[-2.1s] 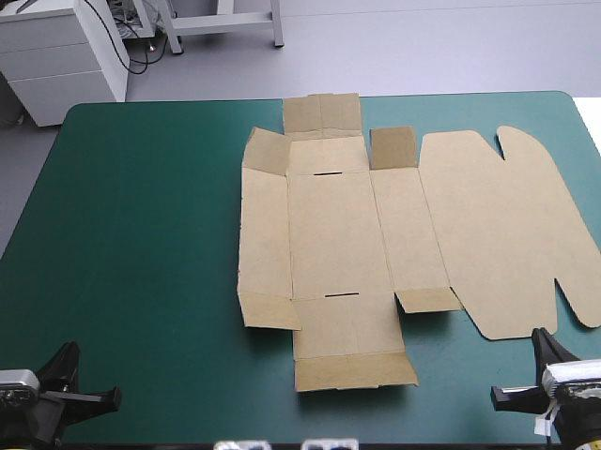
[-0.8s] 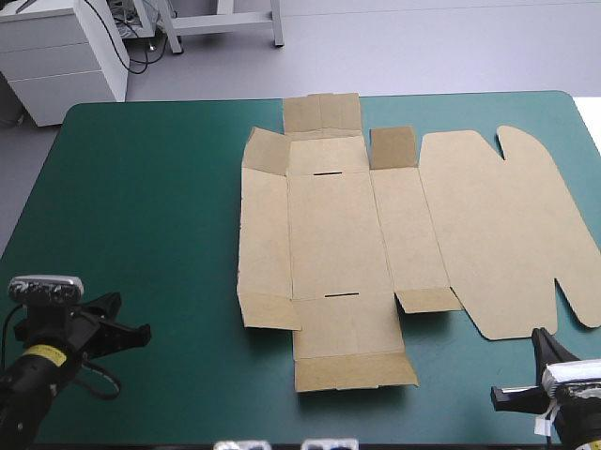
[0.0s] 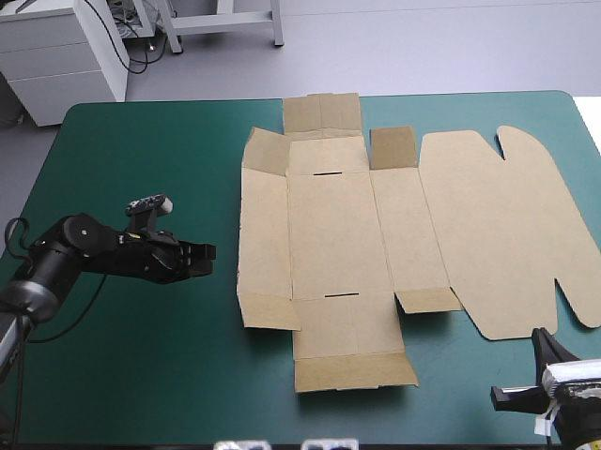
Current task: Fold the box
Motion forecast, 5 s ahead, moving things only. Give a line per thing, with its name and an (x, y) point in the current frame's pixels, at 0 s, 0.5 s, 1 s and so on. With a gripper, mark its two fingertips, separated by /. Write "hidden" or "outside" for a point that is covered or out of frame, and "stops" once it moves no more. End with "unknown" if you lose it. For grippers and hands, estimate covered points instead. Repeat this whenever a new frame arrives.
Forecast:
brown cardboard box: (406, 236) (406, 236) (406, 236) (407, 236) (408, 236) (390, 240) (347, 246) (339, 252) (337, 258) (336, 264) (337, 269)
left gripper: (215, 250)/(212, 267) (224, 242)/(223, 267) (225, 236)/(238, 255) (247, 231)/(257, 253) (268, 226)/(276, 251) (257, 221)/(264, 244) (223, 202)/(236, 217) (241, 170)/(251, 190) (270, 136)/(274, 162) (291, 115)/(292, 145) (286, 142)/(289, 167)

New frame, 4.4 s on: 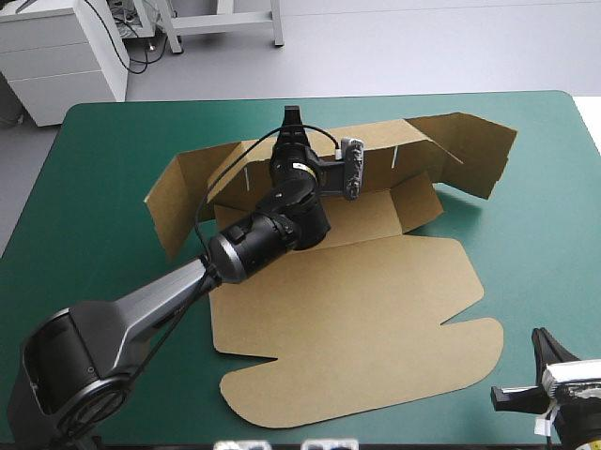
brown cardboard box: (336, 262) (337, 268) (338, 273) (337, 275) (334, 275) (332, 275) (332, 274) (332, 273) (331, 273) (327, 271) (324, 270)
left gripper: (292, 109)/(293, 141) (287, 136)/(290, 163) (283, 163)/(287, 184) (278, 176)/(283, 195) (272, 170)/(277, 189) (270, 167)/(276, 187) (274, 167)/(279, 187) (273, 166)/(278, 186) (269, 162)/(275, 183) (269, 155)/(275, 178) (268, 149)/(274, 173)
right gripper: (492, 395)/(537, 329) (492, 395)/(537, 329) (492, 395)/(537, 329) (492, 395)/(537, 329) (492, 395)/(537, 329) (492, 362)/(534, 308) (466, 197)/(503, 168) (447, 121)/(462, 104) (440, 123)/(429, 110) (439, 137)/(428, 122) (439, 151)/(427, 135)

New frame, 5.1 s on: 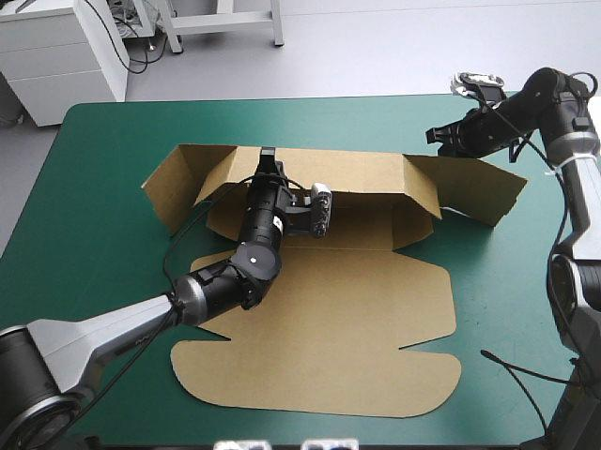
brown cardboard box: (323, 270) (321, 270) (319, 270) (317, 270) (311, 275) (304, 281) (298, 285) (293, 287) (288, 288) (284, 287) (283, 286)
right gripper: (439, 153)/(427, 137) (448, 155)/(444, 137) (457, 157)/(461, 138) (466, 159)/(477, 138) (464, 181)/(464, 162) (462, 203)/(456, 186) (461, 220)/(456, 205) (450, 239)/(449, 227) (428, 261)/(431, 251) (393, 278)/(393, 269) (379, 280)/(377, 272)

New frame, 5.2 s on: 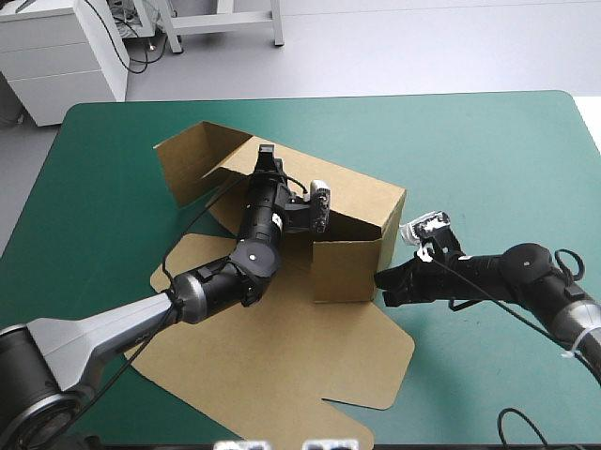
brown cardboard box: (283, 286) (283, 286) (283, 286) (280, 284) (278, 282) (280, 281) (282, 280) (295, 278) (310, 276) (325, 275) (321, 271)
left gripper: (267, 145)/(273, 170) (267, 145)/(273, 170) (266, 145)/(273, 170) (264, 145)/(270, 169) (260, 143)/(267, 168) (262, 143)/(269, 168) (264, 143)/(270, 168) (273, 147)/(276, 173) (284, 152)/(283, 178) (294, 157)/(290, 184) (297, 170)/(299, 217)
right gripper: (376, 283)/(375, 275) (369, 285)/(367, 277) (360, 285)/(358, 277) (345, 275)/(344, 267) (340, 267)/(341, 257) (347, 262)/(360, 247) (355, 257)/(378, 237) (360, 241)/(385, 223) (365, 223)/(391, 208) (370, 205)/(396, 193) (369, 199)/(395, 189)

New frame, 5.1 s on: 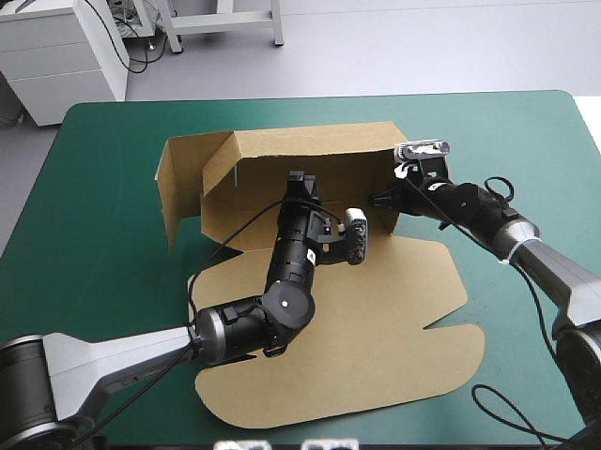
brown cardboard box: (320, 270) (326, 274) (328, 277) (330, 279) (335, 286) (341, 294) (344, 296) (348, 297) stops
left gripper: (297, 172)/(300, 223) (243, 178)/(306, 276) (173, 187)/(200, 238) (109, 190)/(114, 206) (81, 187)/(87, 195) (84, 189)/(90, 197) stops
right gripper: (369, 199)/(395, 188) (374, 201)/(399, 189) (376, 200)/(401, 189) (377, 200)/(403, 189) (380, 200)/(407, 190) (384, 200)/(414, 192) (387, 200)/(419, 194) (390, 200)/(423, 197) (387, 194)/(421, 194) (397, 210)/(427, 204) (401, 214)/(436, 209)

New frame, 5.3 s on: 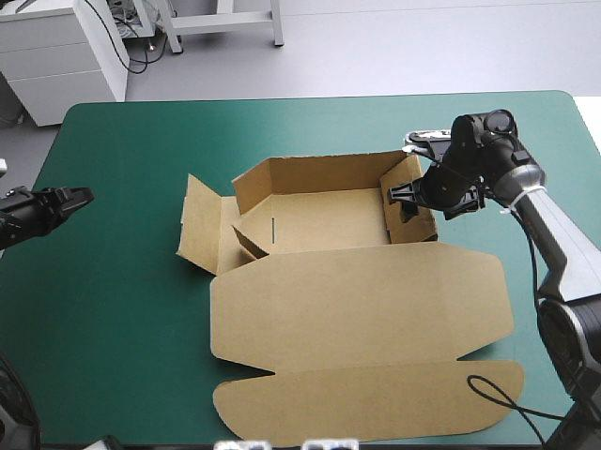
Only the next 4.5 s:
brown cardboard box: (350, 295) (350, 296) (349, 299) (340, 270) (332, 241) (344, 236) (362, 245) (363, 253) stops
left gripper: (88, 189)/(94, 197) (88, 189)/(94, 197) (90, 189)/(95, 197) (122, 189)/(127, 197) (155, 189)/(158, 198) (200, 185)/(202, 193) (239, 179)/(242, 186) (246, 173)/(246, 179) (252, 170)/(253, 178) (258, 168)/(259, 177)
right gripper: (404, 217)/(441, 212) (399, 229)/(438, 227) (412, 229)/(425, 225) (419, 202)/(436, 198) (425, 175)/(448, 172) (426, 167)/(450, 164) (418, 170)/(444, 166) (393, 176)/(427, 169) stops

